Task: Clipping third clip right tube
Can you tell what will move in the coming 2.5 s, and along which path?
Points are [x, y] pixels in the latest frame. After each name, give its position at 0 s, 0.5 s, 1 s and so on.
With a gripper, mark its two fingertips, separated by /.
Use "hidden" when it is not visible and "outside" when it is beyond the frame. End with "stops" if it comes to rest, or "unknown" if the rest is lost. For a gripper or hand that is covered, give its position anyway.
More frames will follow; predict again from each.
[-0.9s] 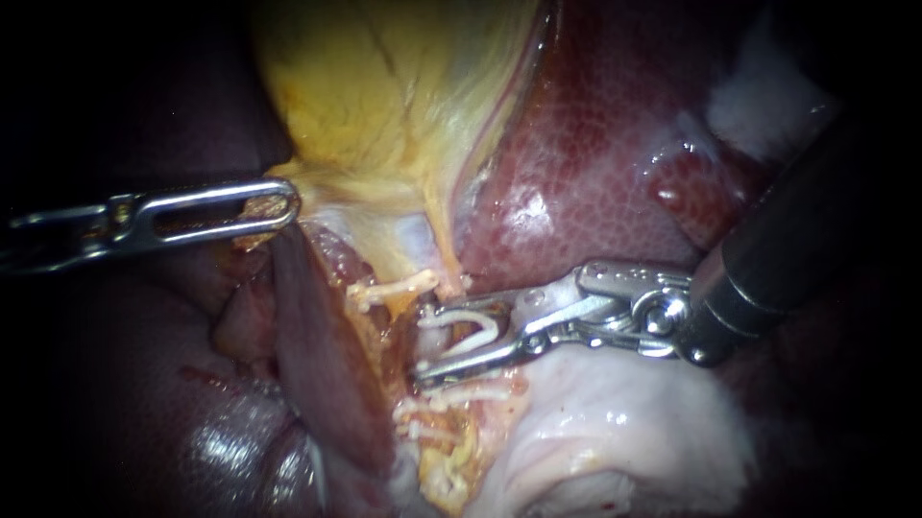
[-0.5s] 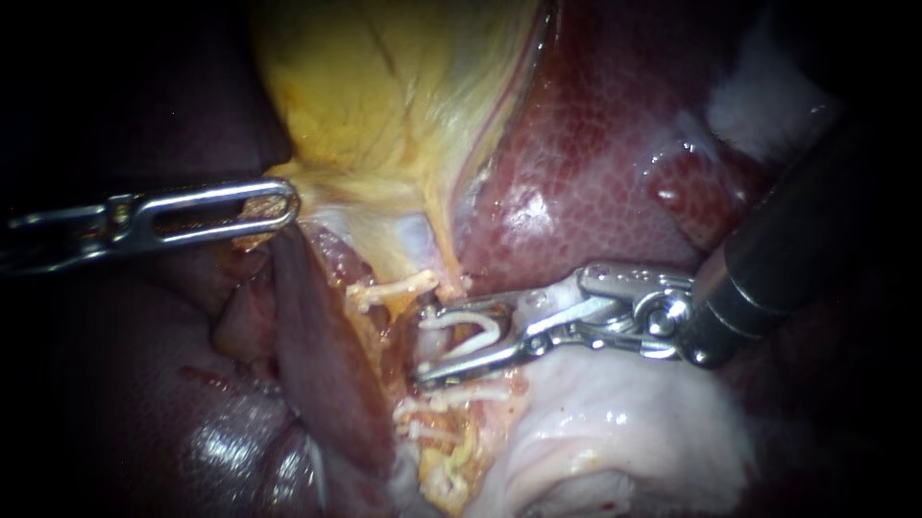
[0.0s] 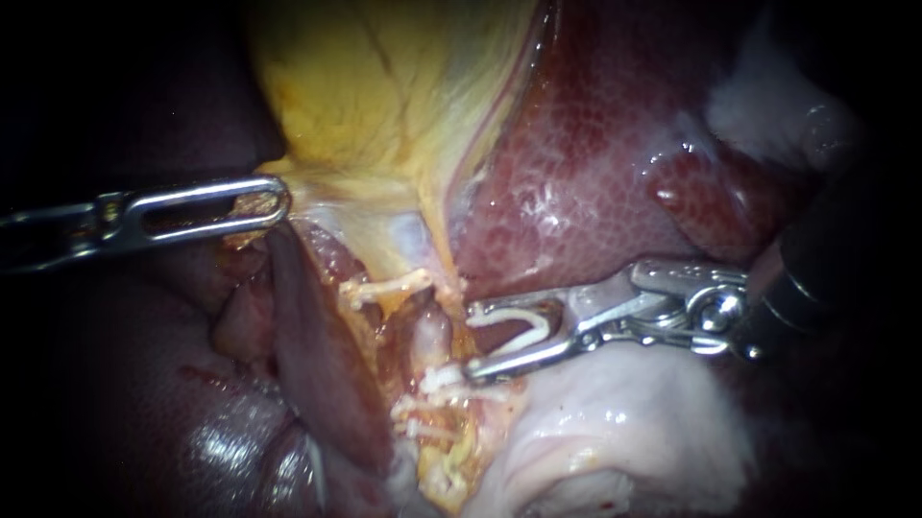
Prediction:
white surgical clip: [509, 335] [488, 347] [467, 358] [453, 358] [445, 349] [438, 342]
right gripper: [467, 373]/[471, 309] [446, 385]/[451, 321] [426, 397]/[431, 332] [413, 397]/[419, 332] [404, 389]/[412, 323] [398, 383]/[406, 317]

